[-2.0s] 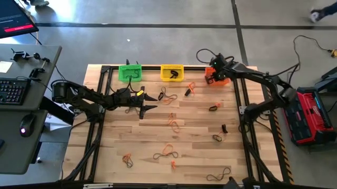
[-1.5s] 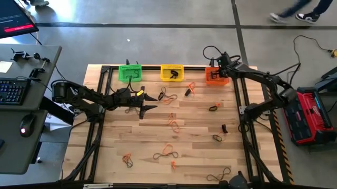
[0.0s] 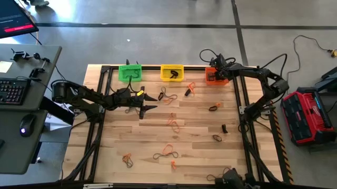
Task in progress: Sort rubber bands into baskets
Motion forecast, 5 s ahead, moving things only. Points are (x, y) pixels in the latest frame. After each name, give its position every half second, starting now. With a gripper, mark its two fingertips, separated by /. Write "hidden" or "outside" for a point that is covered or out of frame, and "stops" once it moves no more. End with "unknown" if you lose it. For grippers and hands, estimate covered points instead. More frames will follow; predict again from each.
robot's right gripper: (218, 77)/(219, 77) (213, 73)/(217, 72) (206, 71)/(207, 71) (201, 69)/(201, 69) (195, 68)/(195, 68) (191, 82)/(191, 82) (190, 100)/(190, 100) (192, 115)/(192, 115) (195, 122)/(195, 122) (200, 133)/(201, 130) (204, 140)/(206, 135)

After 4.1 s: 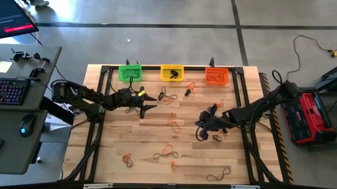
robot's right gripper: (195, 124)/(195, 124) (201, 135)/(202, 131) (206, 140)/(208, 135) (213, 137)/(216, 132) (218, 140)/(221, 135) (217, 139)/(220, 133) (216, 139)/(218, 135) (215, 139)/(215, 139) (206, 133)/(206, 133) (187, 106)/(187, 106) (183, 81)/(183, 81)

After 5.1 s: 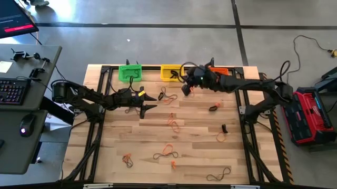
robot's left gripper: (157, 100)/(157, 105) (158, 100)/(158, 105) (158, 100)/(158, 105) (158, 100)/(158, 105) (158, 100)/(158, 105) (158, 100)/(158, 105) (158, 99)/(158, 104) (157, 98)/(158, 103) (158, 100)/(158, 101) (157, 99)/(157, 99) (156, 95)/(156, 95)
robot's right gripper: (182, 77)/(182, 77) (173, 72)/(173, 72) (175, 71)/(175, 71) (179, 71)/(179, 71) (178, 73)/(178, 73) (178, 73)/(180, 72) (177, 74)/(177, 74) (184, 84)/(184, 84) (183, 89)/(183, 89) stops

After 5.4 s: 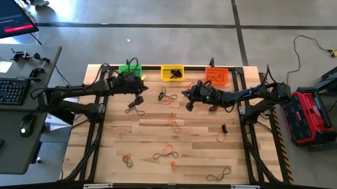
robot's left gripper: (148, 88)/(148, 88) (137, 80)/(137, 80) (138, 88)/(138, 88) (142, 105)/(142, 105) (143, 108)/(142, 112) (142, 110)/(142, 113) (143, 111)/(143, 111) (147, 101)/(147, 101) (141, 82)/(141, 82) (135, 68)/(135, 68) (133, 63)/(133, 63)

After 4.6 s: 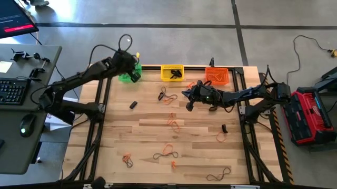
robot's left gripper: (134, 65)/(134, 65) (132, 64)/(132, 64) (130, 69)/(130, 69) (131, 76)/(131, 76) (131, 76)/(131, 76) (131, 74)/(131, 74) (129, 72)/(131, 74) (132, 69)/(134, 71) (142, 71)/(144, 74) (158, 93)/(158, 96) (163, 99)/(163, 102)

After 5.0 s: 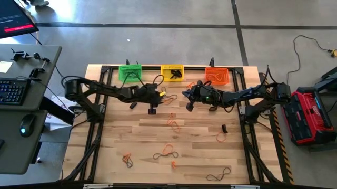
thin orange rubber band: (167, 100) (167, 101) (166, 101) (165, 101) (168, 106) (171, 110) (173, 112) (175, 112) (179, 107) (192, 94) (200, 86)
robot's left gripper: (163, 99)/(163, 102) (165, 99)/(164, 103) (164, 100)/(164, 101) (166, 100)/(166, 100) (169, 107)/(169, 107) (172, 111)/(172, 111) (173, 112)/(173, 112) (175, 114)/(175, 115) (175, 110)/(175, 112) (176, 107)/(176, 109) (178, 104)/(178, 107)
robot's right gripper: (182, 93)/(182, 93) (182, 93)/(182, 93) (182, 93)/(182, 93) (181, 96)/(181, 96) (177, 107)/(179, 102) (174, 112)/(175, 107) (173, 111)/(174, 108) (174, 108)/(174, 108) (175, 105)/(176, 105) (187, 87)/(187, 87) (211, 72)/(211, 72)

